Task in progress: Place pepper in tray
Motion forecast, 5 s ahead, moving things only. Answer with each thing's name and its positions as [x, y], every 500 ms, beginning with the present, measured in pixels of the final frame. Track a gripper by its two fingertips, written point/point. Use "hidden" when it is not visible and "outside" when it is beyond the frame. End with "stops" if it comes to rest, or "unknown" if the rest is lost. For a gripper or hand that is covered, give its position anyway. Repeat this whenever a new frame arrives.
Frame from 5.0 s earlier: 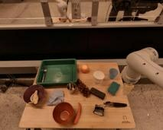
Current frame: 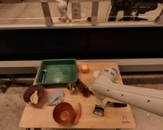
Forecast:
robot's right gripper: [105, 102]/[91, 87] [104, 103]/[89, 89] [102, 104]/[87, 91] [101, 104]/[85, 93] [99, 105]/[83, 95] [98, 106]/[82, 97] [97, 106]/[80, 99] [96, 106]/[79, 100] [95, 107]/[78, 101] [94, 107]/[77, 101] [93, 106]/[76, 101]

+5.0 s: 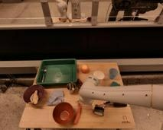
robot's right gripper: [93, 106]/[76, 101] [92, 105]/[76, 100] [92, 104]/[75, 99] [91, 103]/[74, 98] [90, 102]/[74, 97] [90, 102]/[74, 97] [89, 101]/[73, 96] [88, 100]/[73, 95] [88, 99]/[72, 94] [88, 98]/[72, 93] [87, 97]/[73, 93]

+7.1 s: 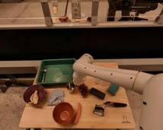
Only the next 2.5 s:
robot's right gripper: [78, 84]/[77, 83] [80, 83]/[72, 81] [85, 95]/[68, 91] [88, 102]/[71, 100] [92, 103]/[74, 101] [93, 105]/[77, 101]

